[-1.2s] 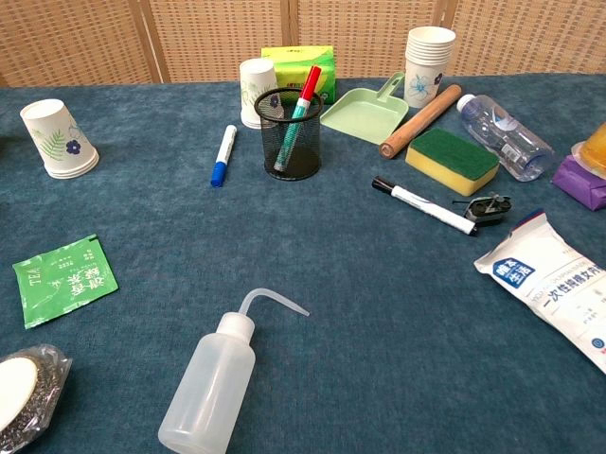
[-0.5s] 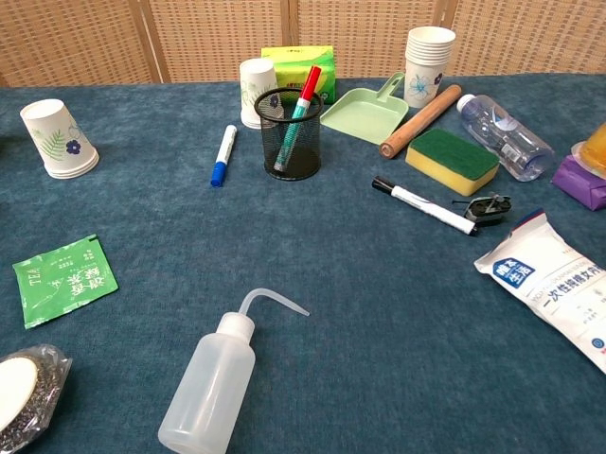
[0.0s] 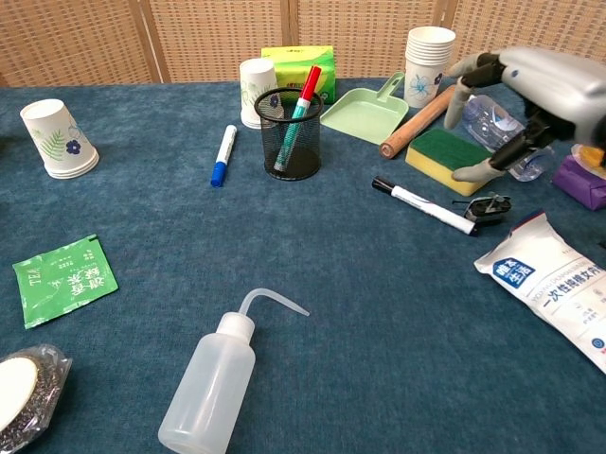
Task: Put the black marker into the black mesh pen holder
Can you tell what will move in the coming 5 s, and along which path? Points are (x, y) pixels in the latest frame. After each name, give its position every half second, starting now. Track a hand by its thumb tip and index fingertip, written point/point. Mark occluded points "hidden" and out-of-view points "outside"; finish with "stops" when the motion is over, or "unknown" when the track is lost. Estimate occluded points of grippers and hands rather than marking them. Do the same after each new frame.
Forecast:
white marker with black cap: (424, 206) (424, 206) (424, 206) (426, 206) (429, 205) (434, 201) (437, 197) (408, 132) (372, 72) (326, 58) (301, 71)
five-fingered robot hand: (454, 175)/(449, 126) (423, 185)/(423, 150) (409, 198)/(412, 169) (415, 206)/(420, 178) (427, 211)/(431, 185) (431, 210)/(436, 189) (434, 203)/(439, 189) (407, 142)/(412, 124) (379, 79)/(379, 61) (345, 57)/(335, 43) (315, 69)/(302, 56)

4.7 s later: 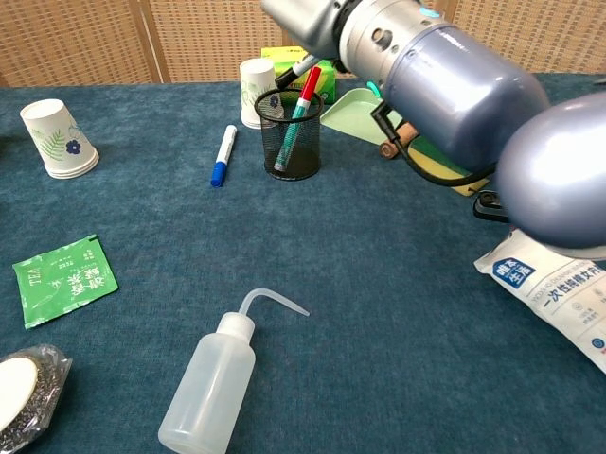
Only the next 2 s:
white marker with black cap: (308, 62) (297, 78) (285, 119) (273, 117) (273, 117)
five-fingered robot hand: (327, 59)/(314, 45) (307, 76)/(294, 62) (307, 63)/(274, 56) (326, 14)/(295, 6) (413, 15)/(415, 0)

